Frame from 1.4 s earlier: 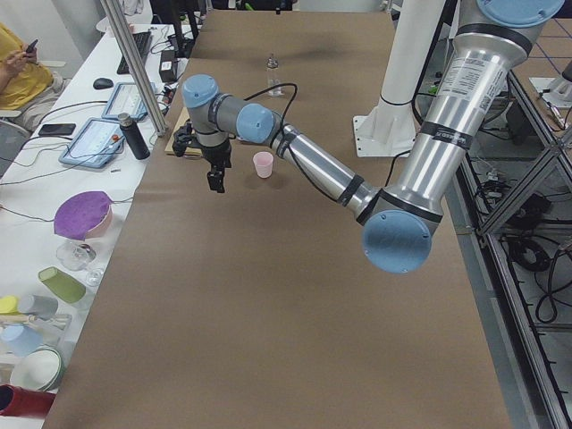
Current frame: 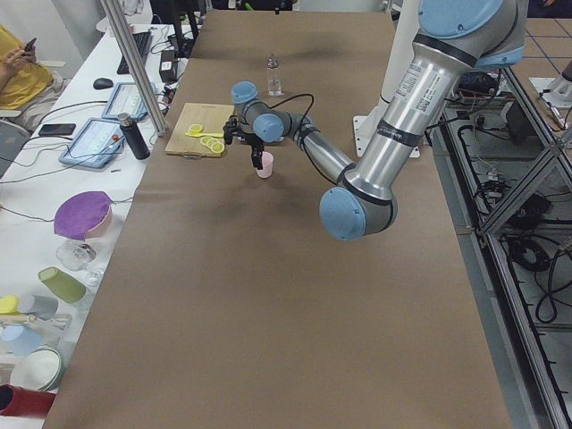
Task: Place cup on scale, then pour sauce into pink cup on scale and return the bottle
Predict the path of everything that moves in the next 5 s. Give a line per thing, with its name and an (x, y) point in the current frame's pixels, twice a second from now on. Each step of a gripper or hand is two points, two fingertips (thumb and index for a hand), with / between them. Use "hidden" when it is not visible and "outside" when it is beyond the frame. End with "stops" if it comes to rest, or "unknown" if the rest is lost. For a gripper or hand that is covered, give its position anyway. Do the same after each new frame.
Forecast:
pink cup: (263, 164) (263, 164) (263, 164) (263, 164) (260, 154) (256, 132) (256, 109) (260, 110) (264, 112) stops
robot's left gripper: (260, 170)/(261, 153) (263, 170)/(264, 159) (260, 172)/(261, 164) (261, 169)/(261, 168) (259, 160)/(259, 159) (251, 130)/(251, 130) (256, 113)/(256, 113) (263, 112)/(262, 112) (265, 116)/(265, 116) stops

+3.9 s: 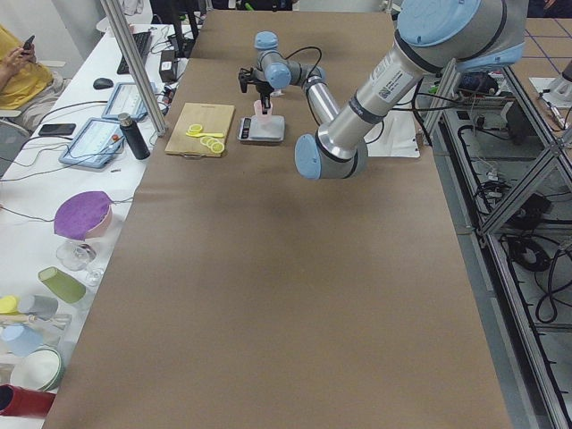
robot's left gripper: (264, 115)/(264, 115) (268, 117)/(268, 117) (268, 116)/(268, 115) (267, 119)/(266, 106) (257, 121)/(258, 105) (241, 128)/(244, 111) (238, 131)/(242, 113) stops
robot's right gripper: (275, 12)/(274, 3) (275, 12)/(274, 3) (274, 12)/(273, 3) (271, 13)/(269, 4) (273, 23)/(268, 16) (275, 34)/(267, 26) (278, 46)/(268, 39) (279, 57)/(269, 50) (286, 71)/(276, 64) (287, 81)/(277, 73) (284, 83)/(273, 76)

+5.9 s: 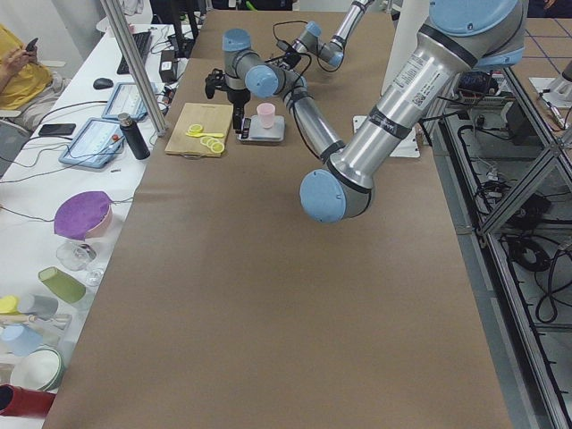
black smartphone: (30, 46) (55, 52) (79, 59) (87, 60) stops
hand in image (person's right) on the left: (24, 51)/(30, 50) (59, 63)/(67, 64) (94, 76)/(105, 78) (101, 79)/(112, 81) stops
hand in image (person's left) on the right: (26, 46)/(37, 47) (51, 51)/(59, 51) (75, 57)/(81, 55) (82, 49)/(87, 47) (86, 39)/(91, 37) (106, 40)/(113, 36) (127, 40)/(134, 35) (139, 40)/(147, 36) stops
robot's left gripper: (238, 134)/(241, 116) (238, 135)/(241, 117) (238, 135)/(241, 117) (238, 135)/(241, 117) (237, 134)/(241, 117) (228, 146)/(235, 128) (219, 169)/(231, 150) (218, 193)/(232, 172) (223, 216)/(238, 193) (226, 220)/(241, 197) (226, 220)/(241, 197)
robot's right gripper: (277, 87)/(267, 79) (273, 87)/(264, 78) (271, 86)/(263, 78) (270, 86)/(263, 80) (269, 83)/(262, 77) (268, 79)/(261, 71) (262, 80)/(254, 70) stops

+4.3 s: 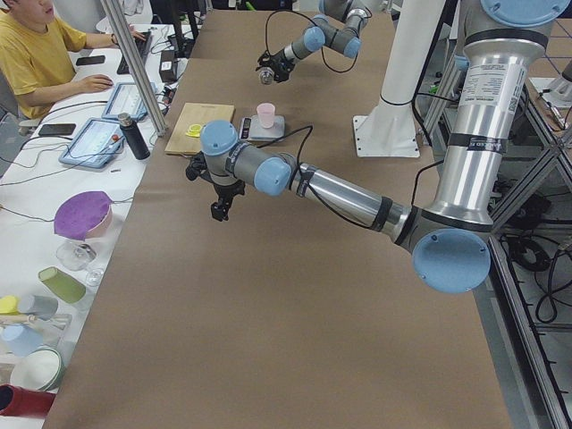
clear glass sauce bottle: (266, 75) (264, 77) (261, 78) (258, 78) (256, 77) (255, 77) (254, 74) (258, 64) (260, 60) (260, 63) (261, 68)
robot's right gripper: (265, 80)/(256, 70) (264, 80)/(254, 71) (260, 81)/(251, 72) (257, 79)/(247, 70) (255, 78)/(245, 69) (254, 76)/(244, 68) (253, 75)/(243, 67) (256, 65)/(245, 57) (258, 58)/(248, 50) (260, 68)/(250, 59) (262, 77)/(252, 67)

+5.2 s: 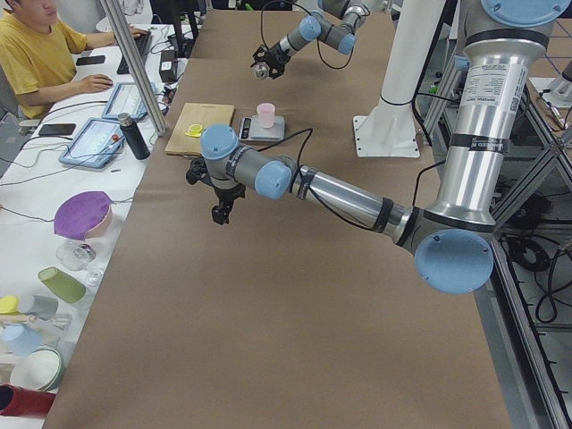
clear glass sauce bottle: (261, 70) (257, 60) (259, 59) (262, 60) (264, 63) (266, 66) (268, 69) (270, 71) (273, 73) stops
robot's left gripper: (226, 222)/(241, 198) (224, 220)/(239, 197) (219, 229)/(235, 206) (219, 234)/(237, 211) (218, 233)/(236, 211) (217, 232)/(235, 209) (215, 229)/(233, 207) stops
robot's right gripper: (261, 78)/(251, 67) (257, 71)/(248, 60) (259, 68)/(251, 58) (260, 70)/(254, 61) (260, 76)/(254, 68) (264, 76)/(257, 70) (265, 77)/(259, 71) (267, 78)/(261, 71) (271, 81)/(265, 75) stops

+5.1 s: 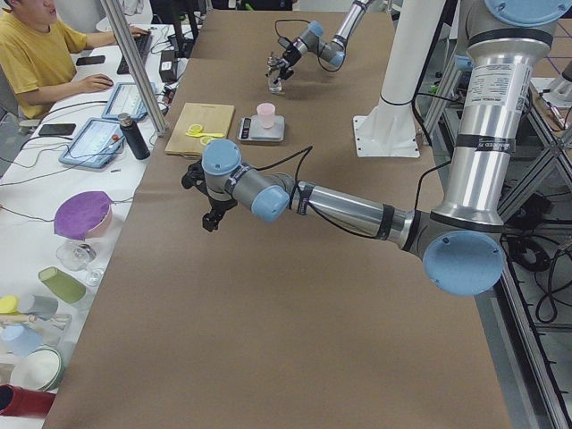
robot's left gripper: (214, 227)/(233, 206) (214, 227)/(233, 206) (214, 227)/(233, 205) (214, 228)/(233, 206) (215, 228)/(233, 207) (215, 229)/(233, 207) (214, 228)/(232, 206) (212, 229)/(231, 207) (213, 237)/(230, 214) (214, 246)/(229, 221) (216, 259)/(227, 231)
robot's right gripper: (272, 83)/(265, 77) (273, 83)/(265, 75) (275, 81)/(266, 72) (277, 80)/(269, 72) (281, 82)/(273, 73) (286, 82)/(278, 73) (293, 73)/(284, 64) (294, 60)/(286, 51) (279, 49)/(273, 40) (262, 36)/(258, 29) (261, 27)/(260, 21)

